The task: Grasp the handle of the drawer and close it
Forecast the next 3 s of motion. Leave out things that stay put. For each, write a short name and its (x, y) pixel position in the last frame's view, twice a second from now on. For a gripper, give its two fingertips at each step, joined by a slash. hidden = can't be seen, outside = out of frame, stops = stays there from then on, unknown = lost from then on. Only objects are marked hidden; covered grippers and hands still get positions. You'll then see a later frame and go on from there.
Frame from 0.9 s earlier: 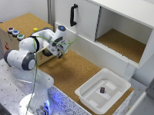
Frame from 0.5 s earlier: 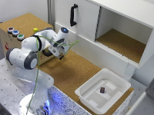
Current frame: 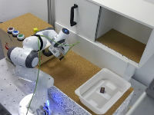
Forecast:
wooden drawer with black handle: (43, 52) (43, 52) (43, 52) (43, 51) (42, 51) (40, 49) (38, 47)
gripper: (61, 53)/(55, 48) (61, 54)/(55, 48) (60, 54)/(55, 48) (59, 52)/(56, 49) (58, 51)/(56, 50) (56, 50)/(55, 48) (53, 47)/(51, 46)

